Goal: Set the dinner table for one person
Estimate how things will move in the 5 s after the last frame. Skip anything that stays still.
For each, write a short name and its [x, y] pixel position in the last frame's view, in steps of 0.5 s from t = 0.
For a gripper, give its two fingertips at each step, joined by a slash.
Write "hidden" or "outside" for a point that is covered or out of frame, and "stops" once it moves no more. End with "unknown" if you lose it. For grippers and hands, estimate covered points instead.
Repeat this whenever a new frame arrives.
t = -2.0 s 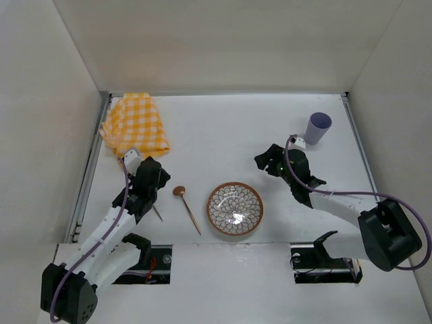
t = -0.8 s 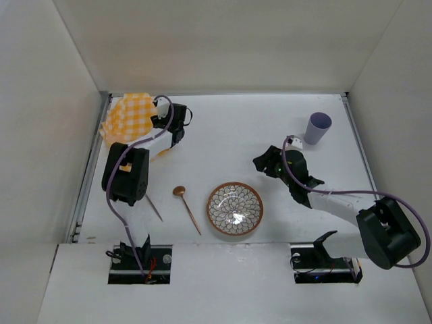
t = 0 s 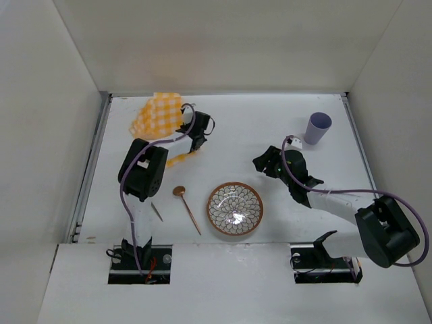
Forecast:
yellow checkered cloth: [165, 130] [186, 130] [192, 130] [192, 130] [192, 130] [196, 131] [195, 131] [194, 130] [193, 130] [188, 132] [188, 133]
robot's left gripper: [194, 139]/[197, 139] [206, 142]/[216, 138] [183, 152]/[191, 143] [182, 152]/[189, 143] [179, 149]/[183, 142] [187, 135]/[188, 133] [186, 124]/[188, 122] [183, 124]/[184, 123] [182, 130]/[183, 129] [176, 133]/[176, 131] [183, 133]/[184, 132]
robot's right gripper: [254, 160]/[264, 163] [254, 159]/[264, 162] [253, 159]/[264, 163] [251, 160]/[262, 163] [250, 160]/[261, 163] [243, 162]/[256, 165] [199, 159]/[204, 161] [189, 164]/[199, 168] [188, 164]/[197, 168] [188, 164]/[197, 168] [183, 168]/[194, 176]

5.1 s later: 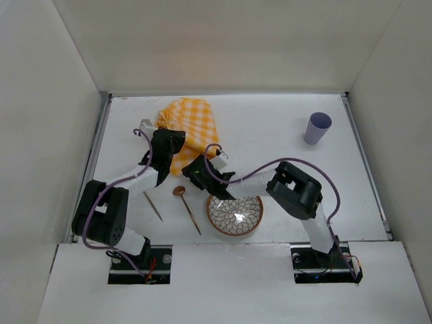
yellow checkered cloth: [188, 134] [188, 134] [189, 132] [198, 122] [212, 97] [220, 136] [222, 144] [223, 144] [227, 145] stops
robot's left gripper: [183, 133]/[184, 131] [183, 132]/[183, 130] [178, 131]/[179, 130] [167, 105]/[167, 104] [167, 88]/[168, 87] [168, 161]/[169, 156] [164, 158]/[171, 150] [169, 171]/[171, 169] [174, 180]/[175, 179] [170, 183]/[178, 178] [177, 178]/[184, 174]
robot's right gripper: [184, 170]/[193, 177] [181, 170]/[183, 174] [189, 173]/[189, 173] [238, 130]/[238, 130] [272, 91]/[272, 91] [255, 161]/[271, 158] [272, 164]/[281, 169] [276, 166]/[276, 166] [281, 163]/[282, 163] [285, 159]/[293, 166] [274, 169]/[281, 175]

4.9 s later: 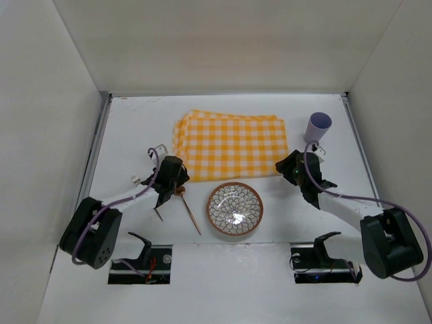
yellow checkered cloth: [229, 146] [229, 146] [229, 148] [230, 149] [230, 149] [230, 150] [225, 155] stops
flower-patterned plate: [235, 209] [235, 209] [235, 209] [235, 209] [235, 209] [235, 209] [235, 209] [234, 208] [231, 190] [223, 151] [223, 153]
robot's left gripper: [176, 177]/[184, 173] [181, 174]/[183, 173] [180, 183]/[181, 182] [174, 179]/[182, 174] [175, 174]/[182, 169] [178, 173]/[180, 172] [175, 181]/[180, 178] [170, 172]/[177, 167] [166, 172]/[173, 166] [167, 188]/[174, 183] [172, 199]/[180, 195]
robot's right gripper: [277, 164]/[286, 170] [273, 171]/[273, 172] [271, 176]/[271, 177] [271, 175]/[278, 180] [259, 181]/[271, 187] [260, 190]/[274, 195] [251, 204]/[266, 206] [253, 207]/[254, 207] [254, 193]/[254, 193] [241, 149]/[241, 149] [241, 156]/[241, 156]

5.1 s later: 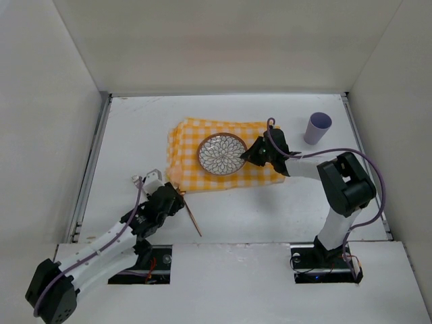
copper spoon: [188, 210] [188, 210] [188, 210] [194, 203] [222, 181] [260, 155] [256, 159] stops
robot's left gripper: [173, 201]/[181, 197] [178, 207]/[186, 204] [183, 207]/[190, 205] [186, 207]/[189, 206] [229, 169]/[232, 168] [259, 152]/[262, 151] [256, 153]/[258, 153] [255, 156]/[258, 156] [253, 151]/[262, 150] [173, 165]/[184, 160] [143, 197]/[151, 190]
robot's right gripper: [241, 156]/[241, 156] [239, 148]/[247, 154] [252, 151]/[262, 156] [257, 151]/[269, 155] [273, 154]/[285, 160] [281, 155]/[292, 162] [283, 155]/[295, 162] [284, 154]/[295, 162] [285, 154]/[296, 162] [278, 155]/[287, 161] [267, 160]/[277, 165]

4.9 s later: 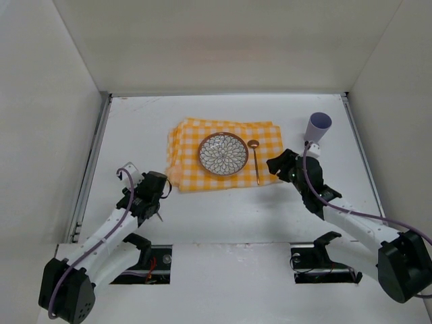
silver fork: [148, 198] [148, 198] [149, 194] [166, 174] [187, 157] [192, 157] stops
robot's left gripper: [143, 197]/[152, 190] [144, 201]/[150, 196] [148, 198]/[150, 196] [181, 160]/[183, 160] [189, 154]/[191, 154] [191, 158]/[194, 158] [192, 161]/[195, 161] [184, 155]/[194, 154] [173, 174]/[182, 170] [156, 173]/[164, 167] [160, 176]/[168, 169]
robot's right gripper: [268, 160]/[278, 165] [266, 159]/[276, 163] [269, 156]/[279, 160] [268, 158]/[279, 163] [268, 159]/[279, 163] [268, 159]/[278, 163] [268, 159]/[279, 163] [267, 158]/[279, 163] [284, 128]/[287, 129] [332, 120]/[342, 128] [326, 128]/[330, 131]

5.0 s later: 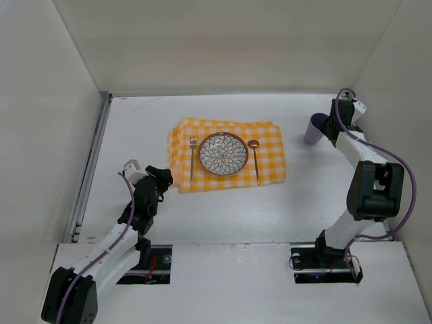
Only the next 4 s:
purple cup: [317, 128] [305, 111] [271, 122] stops
robot's left gripper: [160, 175]/[168, 169] [161, 176]/[168, 169] [160, 176]/[168, 169] [160, 176]/[168, 169] [161, 177]/[169, 171] [161, 177]/[169, 171] [155, 179]/[163, 173] [145, 191]/[154, 182] [146, 193]/[155, 185]
robot's right gripper: [326, 128]/[329, 131] [321, 110]/[322, 111] [283, 115]/[284, 116] [279, 117]/[281, 118] [275, 119]/[285, 125] [287, 110]/[299, 117] [290, 166]/[295, 169] [292, 158]/[300, 165] [291, 159]/[300, 166]

